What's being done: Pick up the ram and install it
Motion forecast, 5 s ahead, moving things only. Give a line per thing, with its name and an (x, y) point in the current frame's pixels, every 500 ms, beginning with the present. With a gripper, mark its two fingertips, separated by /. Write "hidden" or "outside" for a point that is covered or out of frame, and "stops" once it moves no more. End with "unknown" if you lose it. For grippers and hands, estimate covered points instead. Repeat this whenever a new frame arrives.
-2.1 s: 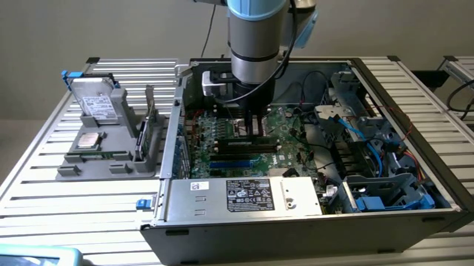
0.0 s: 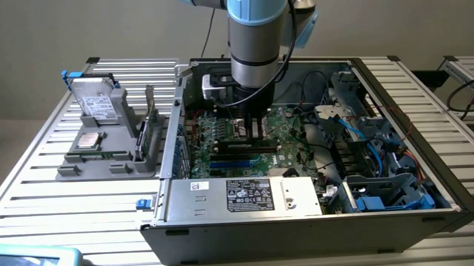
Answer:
gripper: (251, 142)/(251, 142) (251, 142)/(251, 143) (251, 142)/(251, 143) (251, 142)/(251, 143) (251, 142)/(251, 143) (251, 143)/(251, 143) (251, 143)/(251, 144) (251, 143)/(251, 144) (251, 140)/(251, 146) (251, 132)/(252, 146) (250, 130)/(253, 148)

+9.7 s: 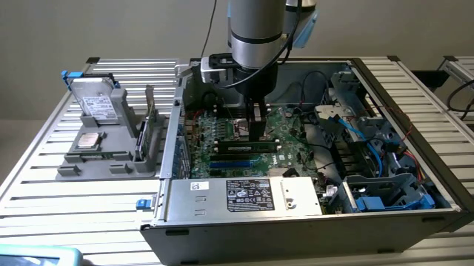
gripper: (251, 122)/(254, 140) (251, 122)/(254, 140) (252, 123)/(254, 138) (252, 128)/(253, 135) (253, 132)/(253, 132) (253, 132)/(253, 132) (258, 132)/(258, 132) (261, 133)/(262, 134) (261, 136)/(261, 136) (261, 138)/(261, 138) (261, 140)/(262, 140)

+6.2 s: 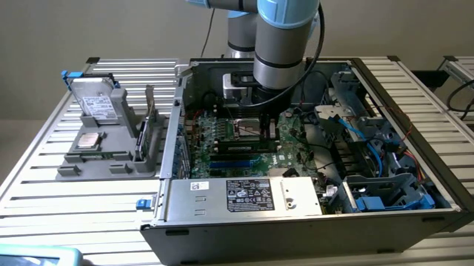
gripper: (264, 141)/(264, 142) (264, 142)/(264, 143) (264, 143)/(264, 143) (264, 143)/(264, 143) (264, 137)/(264, 138) (262, 137)/(262, 137) (256, 137)/(256, 137) (250, 137)/(250, 138) (244, 138)/(244, 138) (236, 138)/(236, 139) (234, 139)/(234, 139)

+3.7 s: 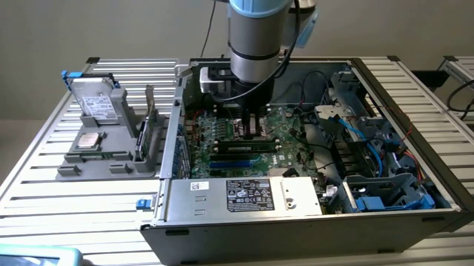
gripper: (248, 138)/(248, 138) (242, 138)/(242, 138) (234, 139)/(234, 139) (235, 140)/(235, 140) (235, 142)/(235, 142) (235, 145)/(235, 145) (235, 144)/(235, 145) (235, 138)/(235, 139) (240, 132)/(240, 133) (243, 131)/(243, 131) (248, 131)/(248, 131)

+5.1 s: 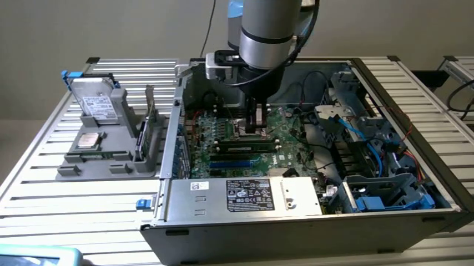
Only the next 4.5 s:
gripper: (250, 131)/(250, 131) (256, 131)/(256, 131) (257, 131)/(257, 131) (257, 131)/(257, 131) (257, 131)/(257, 131) (257, 131)/(257, 131) (258, 128)/(258, 128) (259, 120)/(259, 120) (258, 113)/(258, 113) (256, 109)/(256, 110)

